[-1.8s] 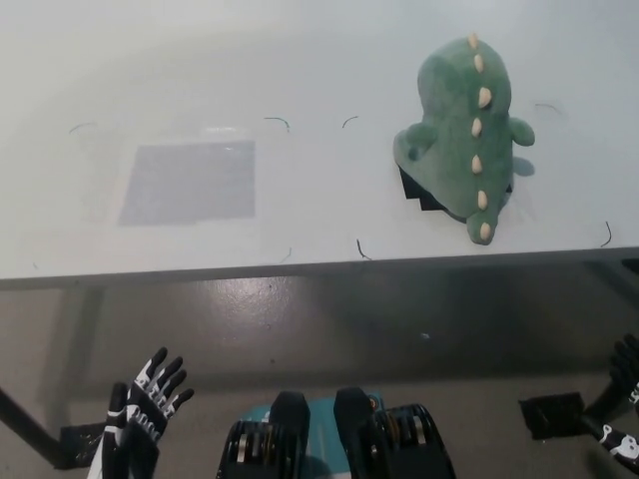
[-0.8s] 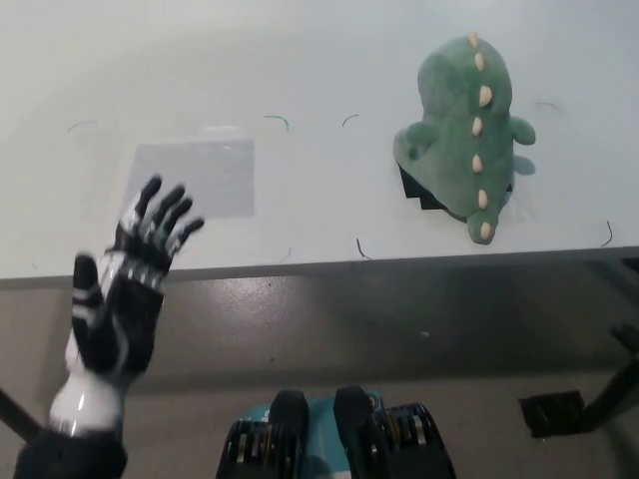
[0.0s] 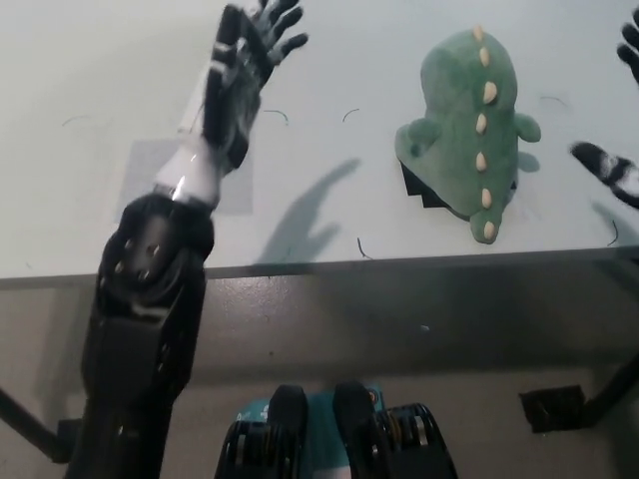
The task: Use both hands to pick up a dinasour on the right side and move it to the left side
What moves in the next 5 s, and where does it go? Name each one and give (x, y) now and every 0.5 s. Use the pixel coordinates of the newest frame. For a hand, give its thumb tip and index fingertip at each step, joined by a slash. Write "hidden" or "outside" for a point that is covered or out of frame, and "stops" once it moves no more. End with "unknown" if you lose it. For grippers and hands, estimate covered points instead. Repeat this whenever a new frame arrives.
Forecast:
green plush dinosaur: (467, 133) (469, 131) (469, 131) (469, 131) (468, 131) (474, 131) (481, 133) (474, 135) (469, 137) (458, 142) (430, 147)
left robot hand: (232, 8)/(268, 0) (298, 3)/(326, 0) (356, 0)/(372, 0) (373, 46)/(373, 58) (378, 90)/(368, 117) (411, 89)/(403, 118) (446, 92)/(441, 119) (440, 92)/(438, 119) (433, 90)/(433, 119) (419, 95)/(421, 124) (386, 103)/(394, 129)
right robot hand: (573, 149)/(637, 10) (537, 108)/(604, 4) (513, 89)/(579, 10) (498, 104)/(551, 52) (483, 115)/(527, 83) (479, 116)/(525, 82) (475, 117)/(523, 80) (465, 122)/(518, 81) (456, 129)/(512, 86) (440, 141)/(500, 96) (407, 154)/(471, 110)

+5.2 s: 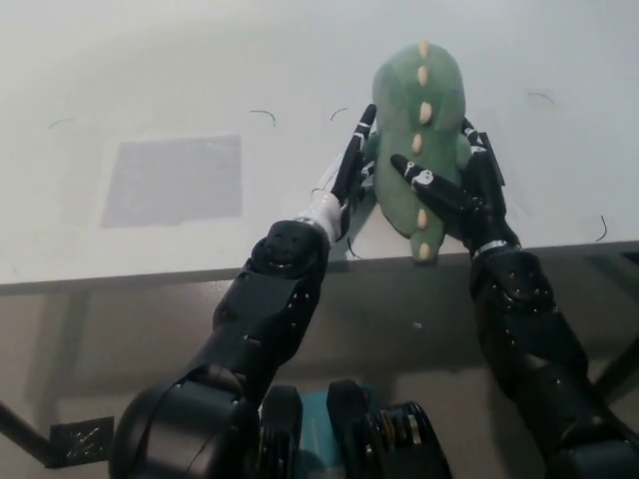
green plush dinosaur: (418, 149) (363, 155) (329, 160) (286, 155) (234, 157) (196, 161) (180, 162) (177, 160) (204, 155) (229, 105) (231, 106)
left robot hand: (372, 107)/(382, 131) (310, 117)/(324, 136) (272, 126)/(287, 140) (225, 120)/(244, 138) (167, 118)/(192, 140) (133, 124)/(158, 144) (111, 123)/(139, 145) (112, 120)/(134, 143) (45, 105)/(91, 115) (0, 170)/(27, 137) (18, 186)/(47, 147)
right robot hand: (393, 159)/(459, 116) (337, 179)/(404, 126) (305, 190)/(369, 129) (265, 186)/(327, 123) (217, 192)/(273, 122) (184, 204)/(234, 125) (171, 207)/(216, 125) (166, 199)/(213, 121) (190, 129)/(226, 39) (295, 135)/(332, 20) (332, 171)/(372, 46)

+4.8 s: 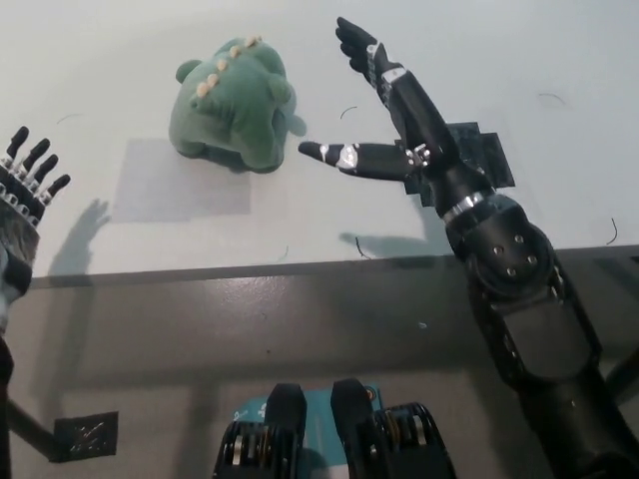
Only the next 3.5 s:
left robot hand: (0, 168)/(24, 129) (45, 214)/(81, 175) (82, 257)/(127, 216) (87, 281)/(131, 235) (78, 292)/(124, 243) (68, 292)/(118, 243) (66, 278)/(119, 230) (67, 269)/(121, 223)
right robot hand: (301, 148)/(338, 19) (379, 206)/(422, 86) (457, 257)/(509, 145) (523, 280)/(593, 177) (549, 294)/(622, 198) (550, 291)/(623, 195) (562, 287)/(636, 194) (566, 286)/(637, 195)

